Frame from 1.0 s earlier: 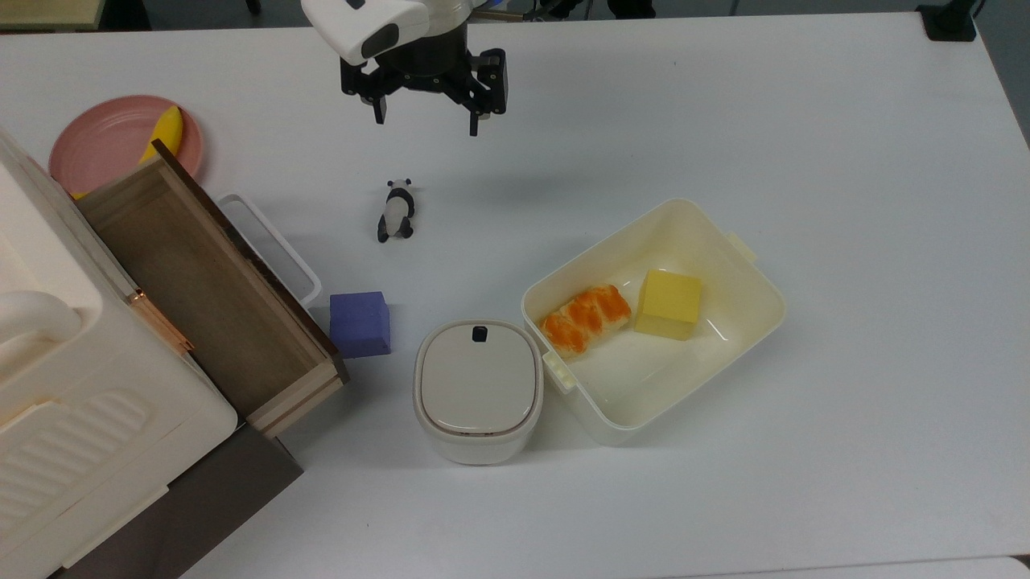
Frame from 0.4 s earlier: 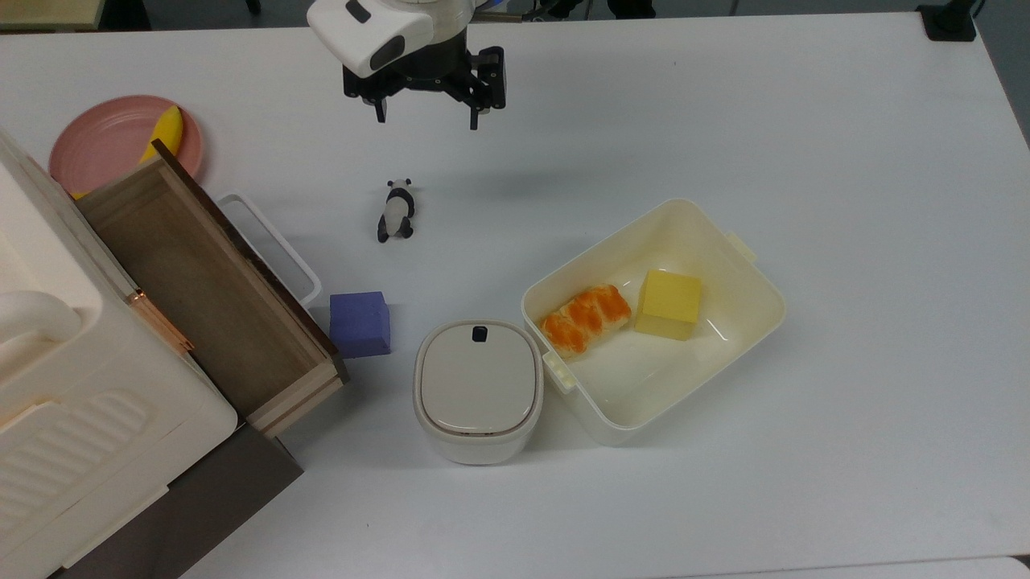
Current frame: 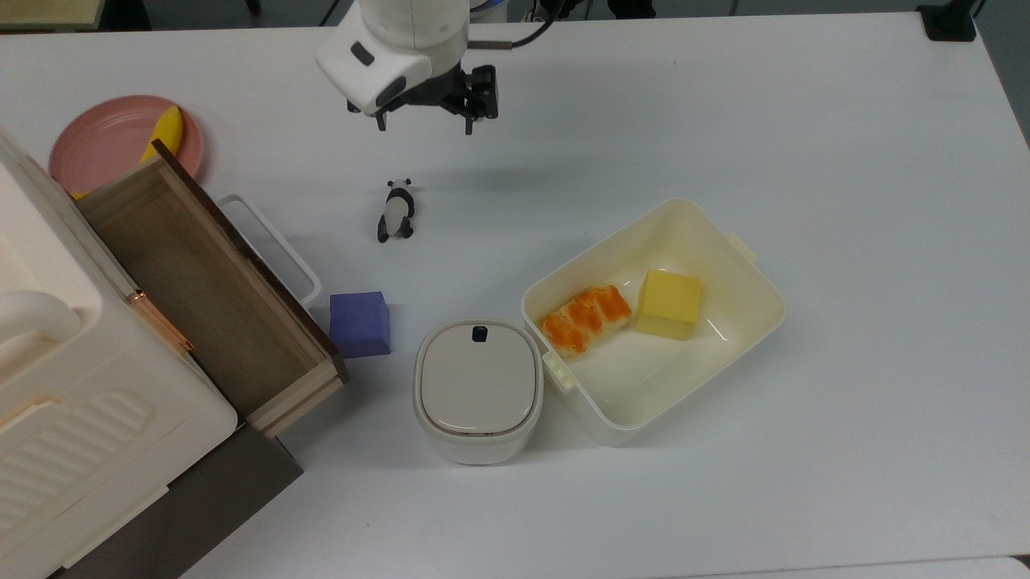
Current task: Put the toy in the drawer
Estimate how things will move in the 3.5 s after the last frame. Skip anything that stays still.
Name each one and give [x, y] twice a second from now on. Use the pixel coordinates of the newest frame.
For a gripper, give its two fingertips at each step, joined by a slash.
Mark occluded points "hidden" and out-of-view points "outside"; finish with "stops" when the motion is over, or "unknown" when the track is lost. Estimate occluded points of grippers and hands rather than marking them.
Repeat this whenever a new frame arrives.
panda toy: [396, 211] [396, 211] [396, 211] [392, 205] [296, 198] [203, 239] [200, 288] [230, 286]
wooden drawer with white handle: [209, 288] [209, 288] [209, 288] [209, 288] [209, 288] [209, 288] [212, 287] [230, 280]
gripper: [386, 123]/[465, 126] [372, 173]/[443, 175] [373, 200]/[429, 201] [380, 203]/[409, 201] [307, 179]/[344, 179] [179, 248]/[214, 256] [192, 265]/[231, 276] [201, 246]/[265, 260]

